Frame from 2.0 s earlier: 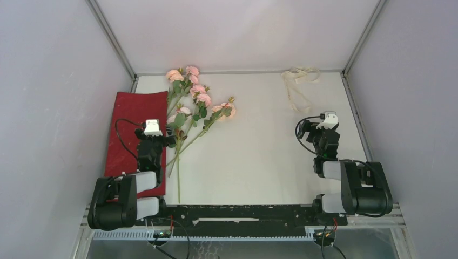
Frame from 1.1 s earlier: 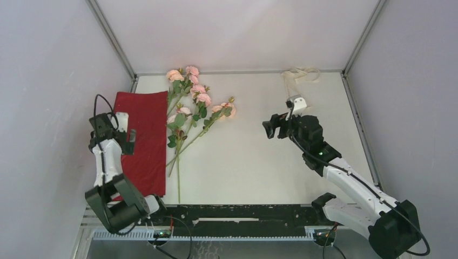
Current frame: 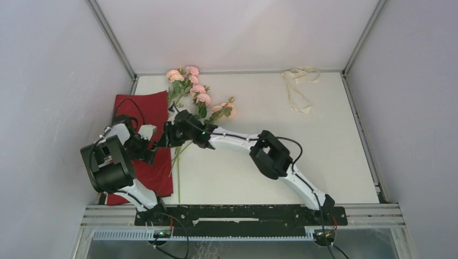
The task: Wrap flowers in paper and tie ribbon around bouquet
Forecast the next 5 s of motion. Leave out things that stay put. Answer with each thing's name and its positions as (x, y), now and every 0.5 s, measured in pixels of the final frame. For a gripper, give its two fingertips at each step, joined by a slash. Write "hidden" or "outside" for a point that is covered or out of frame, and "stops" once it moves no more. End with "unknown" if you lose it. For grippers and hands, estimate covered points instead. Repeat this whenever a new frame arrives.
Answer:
red wrapping paper: (141, 147) (141, 147) (140, 147) (144, 145) (175, 130) (280, 76) (304, 108) (300, 126) (233, 139) (212, 132) (211, 132)
pale pink rose stem: (178, 140) (178, 140) (178, 140) (178, 140) (178, 140) (178, 140) (178, 140) (176, 140) (159, 140) (154, 139) (153, 139)
peach rose stem: (170, 98) (170, 98) (170, 98) (170, 98) (170, 98) (170, 98) (170, 98) (168, 98) (153, 97) (148, 97) (148, 97)
pink rose stem: (182, 94) (182, 94) (182, 94) (182, 94) (182, 94) (182, 94) (182, 94) (180, 94) (164, 95) (161, 95) (160, 95)
pink rose stem: (191, 121) (191, 121) (191, 121) (192, 121) (196, 122) (196, 122) (196, 122) (190, 121) (170, 120) stops
peach rose stem with bud: (207, 127) (207, 127) (207, 127) (207, 127) (207, 127) (207, 127) (206, 127) (196, 125) (177, 125) (173, 125) (173, 125)
robot's left gripper: (136, 161)/(152, 165) (116, 164)/(135, 164) (111, 169)/(129, 168) (117, 167)/(133, 167) (104, 146)/(125, 147) (175, 121)/(187, 136) (217, 114)/(223, 123) (197, 110)/(202, 115) (180, 102)/(193, 108) (193, 121)/(204, 133) (192, 148)/(199, 164)
robot's right gripper: (159, 145)/(164, 144) (165, 150)/(172, 150) (163, 151)/(171, 151) (164, 152)/(164, 152) (168, 101)/(168, 101) (303, 87)/(303, 87) (308, 124)/(308, 124) (287, 125)/(287, 125) (243, 123)/(243, 123) (240, 144)/(248, 145) (248, 129)/(253, 132)

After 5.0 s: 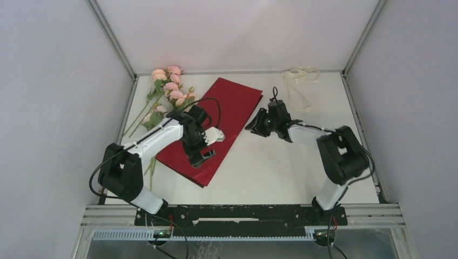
robot's left gripper: (191, 151)/(198, 167) (185, 160)/(191, 177) stops
robot's right gripper: (247, 128)/(251, 131) (253, 91)/(258, 94) (256, 86)/(264, 91) (258, 92)/(260, 94) (255, 84)/(260, 87) (253, 85)/(258, 88) (259, 83)/(267, 89) (260, 87)/(264, 89) stops

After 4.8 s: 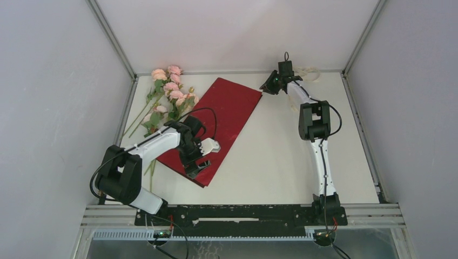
red wrapping paper: (211, 132) (210, 132) (209, 132) (207, 132) (207, 132) (206, 133) (206, 134) (207, 135) (215, 134) (224, 133) (230, 142)
robot's left gripper: (188, 161)/(194, 177) (188, 161)/(194, 177) (188, 161)/(194, 177) (187, 161)/(193, 176) (186, 160)/(193, 175) (195, 143)/(203, 157) (215, 104)/(230, 111) (220, 99)/(230, 102) (224, 101)/(224, 101) (191, 91)/(191, 91) (185, 94)/(185, 94)
robot's right gripper: (261, 89)/(263, 91) (259, 90)/(260, 92) (254, 91)/(256, 93) (246, 90)/(250, 94) (241, 87)/(246, 91) (231, 90)/(238, 91) (231, 93)/(237, 95) (232, 95)/(238, 97) (240, 96)/(240, 96) (273, 105)/(273, 105) (294, 125)/(294, 125)

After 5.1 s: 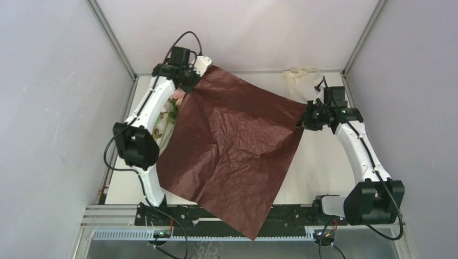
red wrapping paper: (230, 146) (231, 162) (229, 160) (243, 151) (250, 147) stops
peach rose stem: (148, 97) (148, 97) (148, 97) (148, 97) (148, 97) (148, 97) (148, 97) (148, 97) (149, 100) (148, 111) (146, 128)
robot's left gripper: (192, 88)/(192, 88) (219, 95)/(219, 95) (217, 94)/(217, 94) (237, 86)/(238, 86) (207, 73)/(219, 88) (127, 113)/(139, 118) (130, 105)/(138, 110) (134, 119)/(139, 124) (138, 135)/(139, 137) (134, 154)/(134, 154) (133, 161)/(140, 164)
robot's right gripper: (297, 126)/(297, 126) (306, 130)/(316, 134) (289, 101)/(300, 103) (297, 105)/(307, 106) (298, 97)/(308, 97) (261, 110)/(272, 108) (255, 119)/(266, 116) (256, 121)/(267, 118) stops

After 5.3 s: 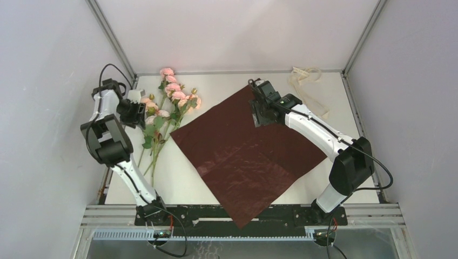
pale pink rose stem: (155, 142) (161, 139) (166, 135) (169, 133) (190, 117) (242, 97) (252, 104) stops
peach rose stem: (147, 127) (150, 127) (152, 127) (152, 127) (152, 127) (152, 127) (153, 125) (155, 119) (140, 106) (181, 116) (197, 124)
robot's left gripper: (137, 128)/(145, 128) (153, 127)/(153, 127) (159, 115)/(159, 115) (166, 112)/(166, 112) (160, 112)/(168, 110) (142, 131)/(152, 130) (145, 130)/(153, 129) (154, 126)/(154, 126) (143, 113)/(143, 113) (181, 93)/(181, 93) (197, 103)/(197, 103)
robot's right gripper: (259, 122)/(270, 119) (259, 124)/(271, 120) (247, 125)/(258, 121) (176, 141)/(189, 134) (174, 147)/(174, 147) (241, 104)/(246, 105) (249, 119)/(262, 118) (257, 129)/(271, 127) (253, 126)/(267, 122) (190, 129)/(203, 118) (192, 138)/(205, 130)

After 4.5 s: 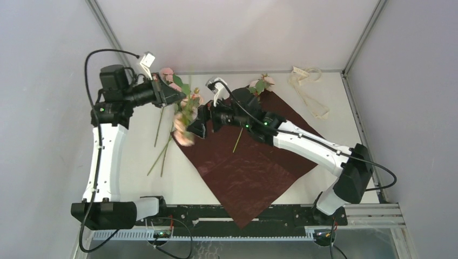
red wrapping paper: (250, 147) (250, 147) (250, 147) (250, 147) (250, 147) (250, 147) (250, 147) (250, 147) (250, 147) (251, 151) (252, 164)
pale pink rose stem: (251, 105) (251, 105) (251, 105) (251, 105) (251, 105) (251, 105) (251, 105) (251, 105) (251, 105) (251, 109) (251, 120)
peach rose stem: (185, 117) (198, 124) (210, 132) (222, 139) (228, 143) (236, 127) (246, 99) (253, 105) (259, 110) (264, 119) (266, 131)
robot's left gripper: (185, 95)/(185, 95) (197, 103)/(197, 103) (212, 113)/(212, 113) (225, 138)/(225, 138) (231, 142)/(231, 142) (223, 139)/(231, 141) (169, 112)/(185, 115) (167, 124)/(181, 126) (172, 129)/(181, 131) (188, 142)/(195, 144) (188, 143)/(195, 144)
robot's right gripper: (187, 128)/(200, 117) (196, 142)/(209, 134) (271, 126)/(286, 120) (242, 151)/(257, 154) (222, 157)/(235, 161) (225, 160)/(225, 160) (250, 120)/(250, 120) (246, 117)/(262, 121) (244, 113)/(254, 112) (250, 118)/(250, 118) (252, 131)/(252, 131)

